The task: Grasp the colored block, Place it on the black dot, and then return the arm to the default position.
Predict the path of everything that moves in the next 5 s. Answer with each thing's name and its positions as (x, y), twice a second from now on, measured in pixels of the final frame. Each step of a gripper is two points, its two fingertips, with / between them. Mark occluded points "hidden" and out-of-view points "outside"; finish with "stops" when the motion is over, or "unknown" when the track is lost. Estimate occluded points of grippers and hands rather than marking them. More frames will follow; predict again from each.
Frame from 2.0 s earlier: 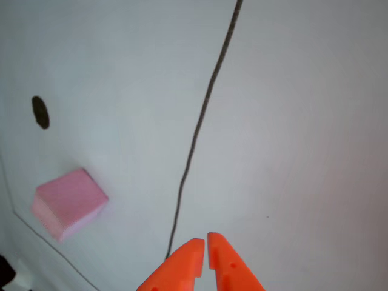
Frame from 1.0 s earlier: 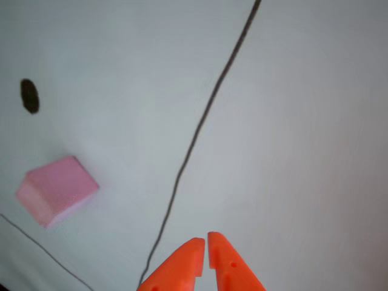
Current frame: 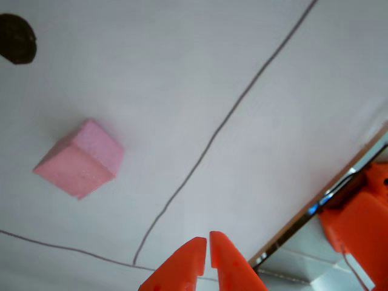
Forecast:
pink block: (81, 159) (106, 163) (131, 167) (156, 170) (168, 176) (165, 182) (140, 196) (122, 241) (153, 256) (171, 258) (174, 258)
orange gripper: (202, 238)/(214, 232) (186, 235)/(214, 231) (170, 232)/(214, 231) (154, 229)/(215, 230) (114, 231)/(214, 231) (86, 234)/(214, 232) (74, 238)/(214, 234) (68, 239)/(213, 234) (107, 236)/(216, 234) (129, 235)/(218, 235) (133, 235)/(218, 235)

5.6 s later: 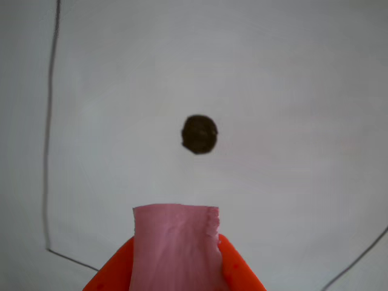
pink block: (176, 258) (176, 258) (176, 258) (176, 258) (176, 258) (176, 258) (157, 259) (133, 237) (125, 184) (86, 137) (47, 90)
orange gripper: (138, 235)/(218, 235) (138, 235)/(218, 235) (138, 235)/(218, 235) (138, 235)/(218, 235) (138, 235)/(218, 235) (138, 235)/(218, 235) (111, 237)/(216, 234) (42, 252)/(212, 234) (11, 268)/(212, 233) (38, 254)/(213, 232) (65, 241)/(213, 232)

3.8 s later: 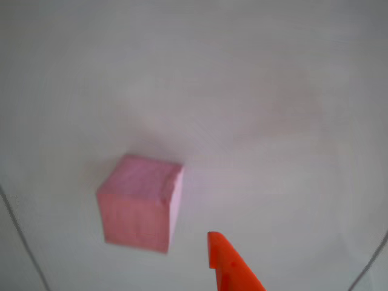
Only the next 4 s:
pink block: (141, 202) (102, 156) (63, 109) (37, 77) (66, 106) (95, 134) (82, 135) (58, 128) (39, 122)
orange gripper: (0, 273)/(212, 233) (27, 260)/(213, 233) (54, 246)/(213, 232) (86, 236)/(213, 232) (138, 238)/(213, 233) (190, 239)/(212, 233) (201, 239)/(212, 233) stops

